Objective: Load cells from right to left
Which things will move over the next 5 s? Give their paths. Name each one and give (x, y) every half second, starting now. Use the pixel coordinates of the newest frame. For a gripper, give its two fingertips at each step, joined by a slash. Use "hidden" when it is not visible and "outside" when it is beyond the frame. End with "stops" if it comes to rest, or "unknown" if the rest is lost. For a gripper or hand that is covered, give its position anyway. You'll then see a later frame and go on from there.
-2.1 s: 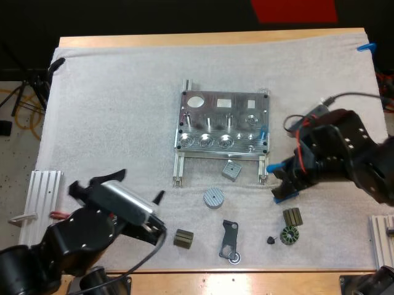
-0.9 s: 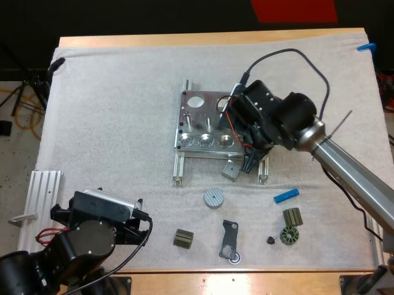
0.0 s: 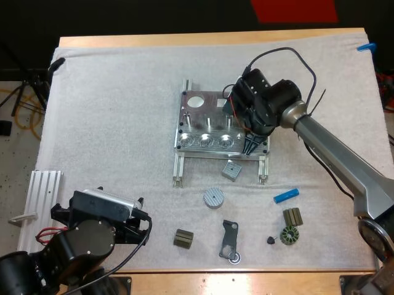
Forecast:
robot's right gripper: (255, 131)/(256, 122) (253, 136)/(254, 128) (251, 135)/(253, 126) (252, 137)/(254, 128) (253, 135)/(254, 127) (251, 139)/(254, 122) (247, 126)/(251, 108) (249, 116)/(254, 97) (253, 118)/(258, 100) (253, 121)/(258, 103) (253, 131)/(259, 114)

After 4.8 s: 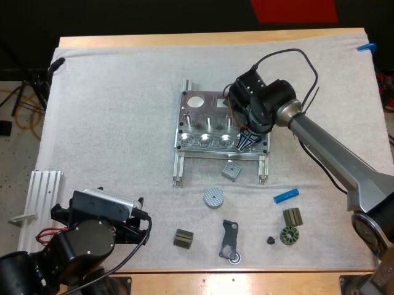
robot's left gripper: (105, 194)/(142, 199) (105, 193)/(142, 199) (135, 187)/(167, 210) (167, 185)/(193, 217) (213, 179)/(232, 214) (259, 173)/(273, 206) (275, 178)/(288, 208) (281, 182)/(293, 210) (281, 179)/(293, 206) (288, 179)/(300, 205) (283, 183)/(295, 209)
robot's right gripper: (253, 132)/(259, 115) (253, 121)/(261, 103) (276, 140)/(290, 123) (299, 144)/(317, 131) (311, 174)/(329, 160) (324, 192)/(343, 179) (329, 191)/(349, 178) stops

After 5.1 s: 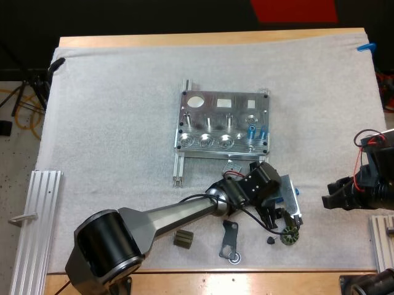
blue cylindrical battery cell: (286, 196) (286, 195) (286, 195) hidden (238, 181) (228, 185) (226, 188) (228, 188) (230, 187) stops
robot's left gripper: (283, 183)/(295, 209) (287, 192)/(291, 203) (285, 189)/(288, 197) (262, 182)/(266, 191) (229, 176)/(233, 186) (215, 183)/(220, 194) (217, 187)/(221, 198) (219, 190)/(223, 201) (221, 186)/(225, 197) (223, 183)/(227, 195) (221, 183)/(225, 194)
robot's right gripper: (330, 191)/(349, 177) (330, 191)/(349, 177) (331, 191)/(350, 177) (327, 187)/(345, 174) (300, 179)/(314, 164) (269, 179)/(278, 166) (246, 188)/(254, 177) (237, 184)/(245, 175) (236, 183)/(244, 174) (236, 182)/(245, 173) (234, 183)/(241, 174)

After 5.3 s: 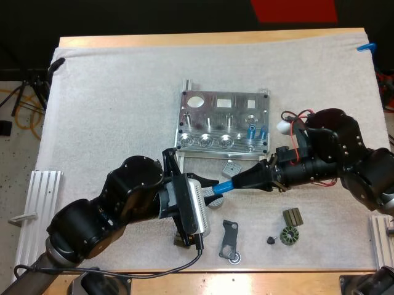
blue cylindrical battery cell: (229, 185) (230, 180) (228, 178) (228, 178) (229, 178) (231, 176) (245, 173) (264, 178) (241, 164) (229, 153) hidden
robot's left gripper: (219, 183)/(223, 195) (220, 178)/(224, 190) (219, 178)/(223, 189) (218, 177)/(223, 188) (218, 177)/(223, 188) (204, 165)/(225, 207) (165, 177)/(193, 217) (147, 174)/(182, 201) (123, 192)/(162, 209) (117, 196)/(157, 212) (116, 197)/(156, 209)
robot's right gripper: (233, 184)/(240, 175) (232, 185)/(238, 177) (232, 181)/(235, 177) (232, 181)/(235, 176) (234, 182)/(236, 177) (235, 179)/(237, 173) (247, 177)/(251, 169) (264, 183)/(267, 173) (243, 171)/(245, 160) (232, 145)/(233, 135) (237, 141)/(237, 131)

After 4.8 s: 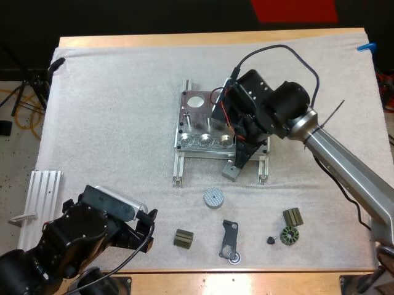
robot's right gripper: (238, 140)/(239, 131) (238, 135)/(238, 126) (237, 130)/(237, 122) (241, 129)/(242, 120) (239, 133)/(240, 124) (241, 134)/(241, 126) (241, 133)/(241, 124) (240, 135)/(240, 126) (240, 134)/(241, 126) (238, 137)/(241, 120) (236, 123)/(240, 104)

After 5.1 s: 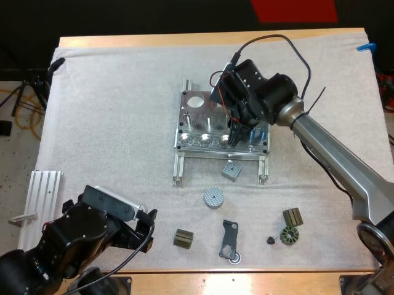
robot's left gripper: (116, 197)/(156, 209) (116, 197)/(156, 209) (115, 197)/(156, 209) (115, 197)/(156, 209) (115, 197)/(156, 209) (114, 194)/(155, 205) (111, 184)/(153, 194) (97, 173)/(143, 184) (84, 164)/(133, 177) (47, 191)/(89, 200) (40, 208)/(80, 214)
robot's right gripper: (236, 123)/(240, 104) (234, 123)/(238, 103) (235, 126)/(239, 107) (239, 123)/(242, 105) (242, 125)/(246, 106) (250, 123)/(259, 104) (283, 107)/(302, 95) (333, 94)/(358, 85) (378, 142)/outside outside outside

